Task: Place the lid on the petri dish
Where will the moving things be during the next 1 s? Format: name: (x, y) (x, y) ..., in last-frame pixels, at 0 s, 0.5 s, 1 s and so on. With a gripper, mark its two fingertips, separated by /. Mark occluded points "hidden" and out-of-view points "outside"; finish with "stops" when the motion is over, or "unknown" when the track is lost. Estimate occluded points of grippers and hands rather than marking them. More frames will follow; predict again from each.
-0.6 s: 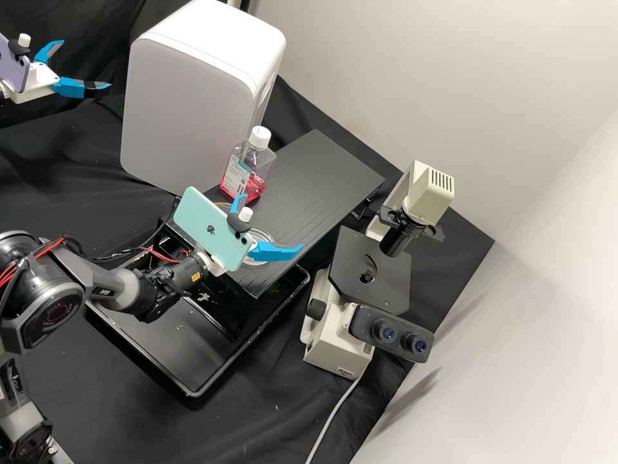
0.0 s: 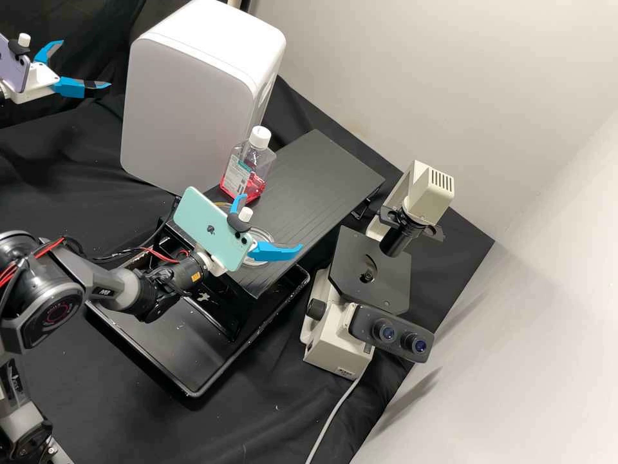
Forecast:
robot's left gripper: (105, 88)/(58, 49) (120, 128)/(88, 80) (109, 175)/(95, 124)

